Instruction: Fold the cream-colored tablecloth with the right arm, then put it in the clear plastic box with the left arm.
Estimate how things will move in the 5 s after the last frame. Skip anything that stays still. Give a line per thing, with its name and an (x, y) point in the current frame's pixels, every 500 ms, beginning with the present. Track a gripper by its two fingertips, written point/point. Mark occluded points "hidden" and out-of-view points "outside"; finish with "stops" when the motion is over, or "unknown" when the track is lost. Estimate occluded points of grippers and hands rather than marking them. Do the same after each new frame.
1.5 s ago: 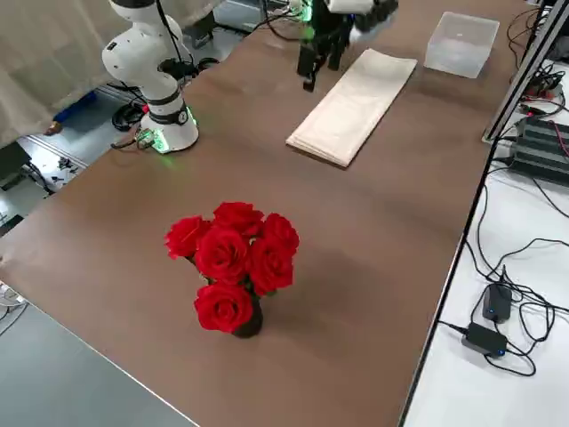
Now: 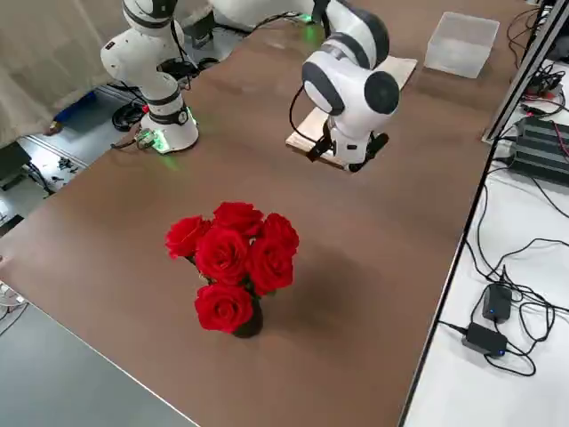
robot's right gripper: (313, 154)/(335, 133) (314, 166)/(336, 145) (316, 164)/(337, 142) (312, 163)/(332, 143) (313, 164)/(332, 145) (312, 157)/(329, 138) (313, 155)/(329, 137) (312, 158)/(328, 140) (312, 162)/(327, 145) (313, 159)/(328, 142) (314, 157)/(328, 141)

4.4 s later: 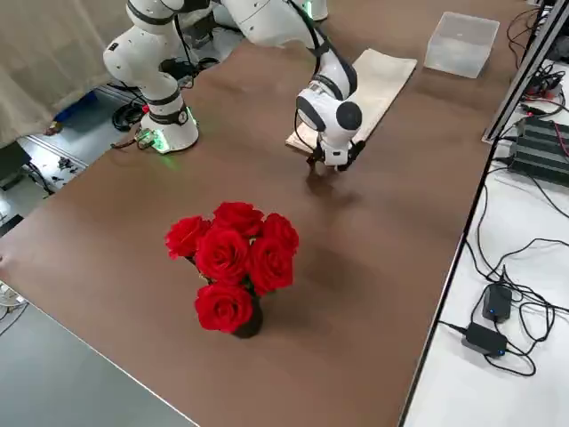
robot's right gripper: (312, 160)/(327, 143) (314, 157)/(328, 141) (316, 158)/(328, 143) (315, 159)/(325, 147) (317, 157)/(324, 149) (320, 154)/(324, 149) (325, 150)/(326, 148) (324, 148)/(326, 146) (323, 144)/(324, 142) (325, 134)/(326, 132) (331, 127)/(332, 125)

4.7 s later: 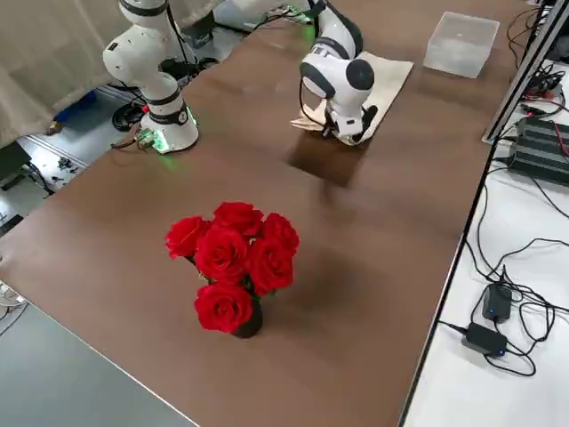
cream-colored tablecloth: (355, 98) (356, 96) (357, 94) (357, 90) (357, 85) (357, 80) (356, 77) (358, 75) (360, 73) (362, 72) (365, 70)
robot's right gripper: (327, 131)/(329, 129) (332, 124)/(333, 122) (336, 110)/(337, 108) (337, 93)/(338, 91) (342, 72)/(343, 71) (344, 59)/(346, 58) (347, 46)/(349, 44) (356, 41)/(357, 40) (363, 42)/(365, 41) (369, 30)/(371, 29) (370, 31)/(372, 29)

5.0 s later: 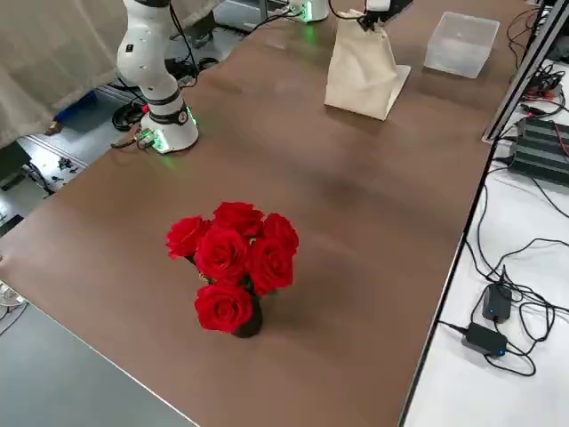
cream-colored tablecloth: (365, 70) (368, 73) (369, 75) (370, 77) (371, 79) (370, 79) (370, 79) (370, 80) (371, 81) stops
robot's right gripper: (370, 31)/(372, 29) (374, 36)/(376, 35) (374, 41)/(375, 40) (375, 50)/(377, 49) (376, 48)/(378, 47) (377, 49)/(379, 48) (376, 49)/(378, 47) (374, 49)/(376, 48) (372, 51)/(376, 47) (370, 53)/(380, 43) (379, 69)/(390, 61)

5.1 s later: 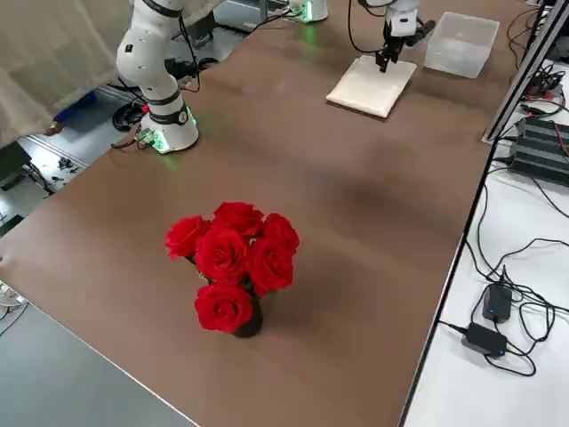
cream-colored tablecloth: (372, 85) (372, 85) (372, 85) (372, 85) (372, 85) (372, 85) (372, 85) (372, 85) (372, 84) (372, 80) (373, 73)
robot's left gripper: outside outside outside outside (403, 18)/(409, 16) (395, 44)/(400, 41) (390, 55)/(395, 52) (391, 64)/(396, 62) (394, 69)/(398, 67) (396, 69)/(396, 69) (397, 50)/(398, 50)
robot's right gripper: (383, 71)/(394, 62) (387, 83)/(398, 71) (365, 113)/(380, 98) (318, 97)/(337, 79) (303, 97)/(324, 76) (308, 82)/(329, 61) (311, 78)/(331, 57) stops

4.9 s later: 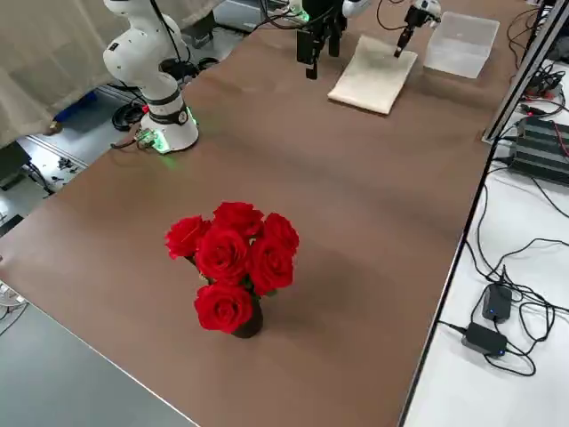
cream-colored tablecloth: (373, 76) (373, 62) (369, 56) (360, 60) (351, 65) (342, 69) (337, 71) stops
robot's left gripper: (396, 55)/(397, 55) (399, 30)/(399, 30) (381, 32)/(382, 32) (369, 50)/(369, 49) (352, 64)/(352, 63) (336, 71)/(336, 70) (323, 74)/(325, 71) (323, 78)/(327, 68) (325, 72)/(334, 60) (325, 65)/(338, 56) (351, 48)/(365, 45)

